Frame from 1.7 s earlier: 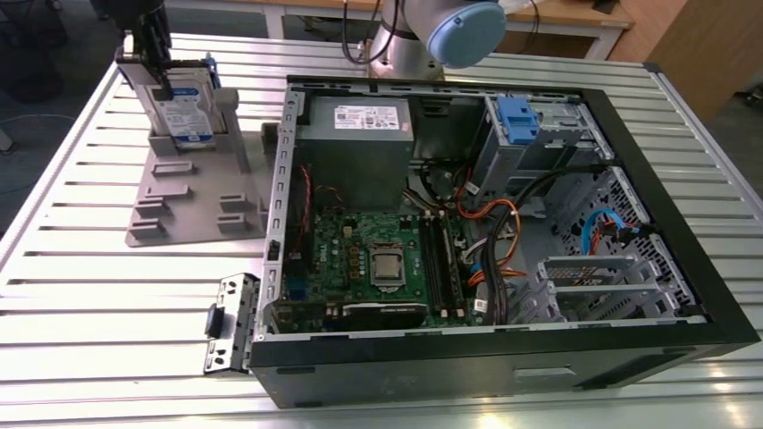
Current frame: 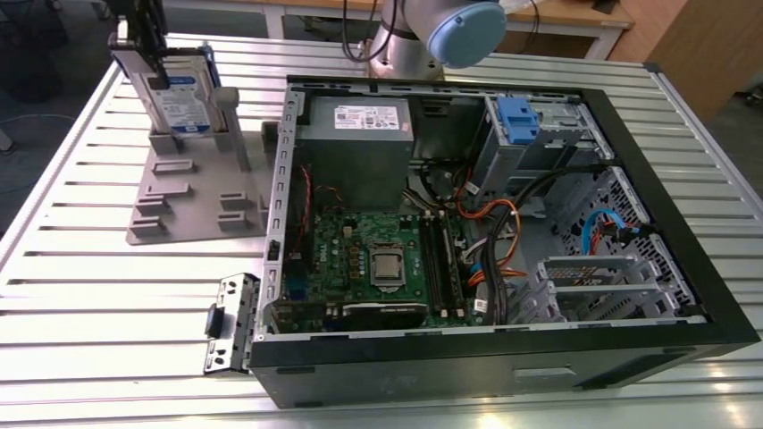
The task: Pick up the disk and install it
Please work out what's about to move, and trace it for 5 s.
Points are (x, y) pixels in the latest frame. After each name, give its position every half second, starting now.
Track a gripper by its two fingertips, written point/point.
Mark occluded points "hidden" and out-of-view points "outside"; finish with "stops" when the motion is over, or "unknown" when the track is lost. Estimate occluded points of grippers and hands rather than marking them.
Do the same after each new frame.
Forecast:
hard disk drive in blue caddy: (176, 94) (176, 92) (175, 89) (174, 87) (173, 85) (172, 83) (171, 81) (170, 78) (169, 75) stops
gripper: (167, 76)/(164, 89) (166, 73)/(163, 86) (165, 71)/(162, 83) (164, 68)/(161, 81) (163, 66)/(160, 78) (162, 63)/(159, 76) (162, 61)/(158, 74) (161, 58)/(157, 71) (159, 56)/(156, 68) (158, 53)/(155, 65) (157, 49)/(153, 62)

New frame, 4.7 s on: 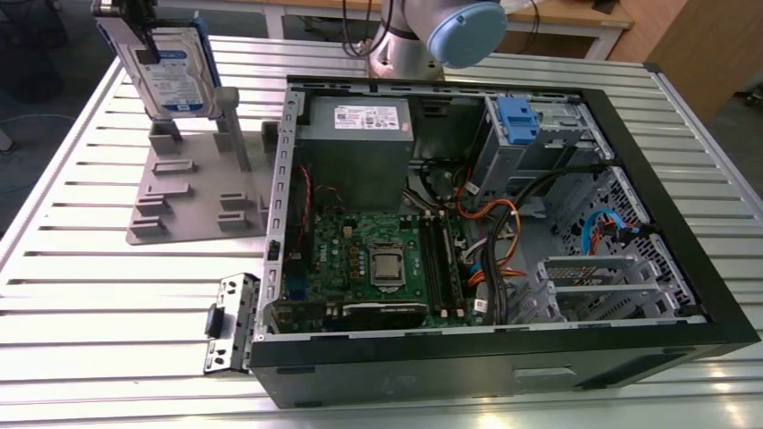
hard disk drive in blue caddy: (168, 72) (167, 69) (166, 66) (165, 64) (164, 61) (163, 58) (162, 55) (161, 52) (160, 48) (159, 45) (157, 42)
gripper: (158, 51)/(154, 64) (156, 48)/(153, 61) (155, 44)/(151, 57) (154, 41)/(150, 54) (153, 39)/(149, 51) (151, 35)/(147, 48) (150, 31)/(146, 44) (148, 27)/(144, 40) (146, 23)/(142, 36) (145, 19)/(140, 32) (143, 16)/(139, 29)

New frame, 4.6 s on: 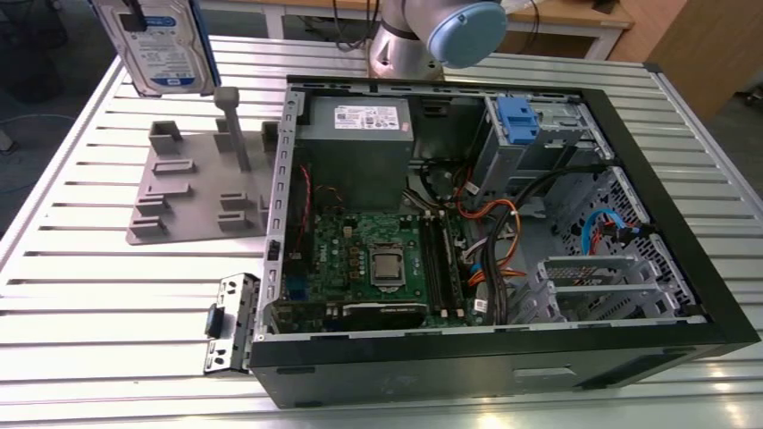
hard disk drive in blue caddy: (159, 44) (157, 41) (156, 38) (155, 35) (154, 32) (153, 29) (152, 26) (150, 21) (149, 17) (148, 12) (146, 9)
gripper: (145, 19)/(140, 32) (143, 15)/(139, 28) (142, 11)/(137, 24) (140, 8)/(136, 21) (139, 5)/(134, 18) (138, 2)/(133, 14) outside/(131, 11) outside/(130, 7) outside/(127, 1) outside outside

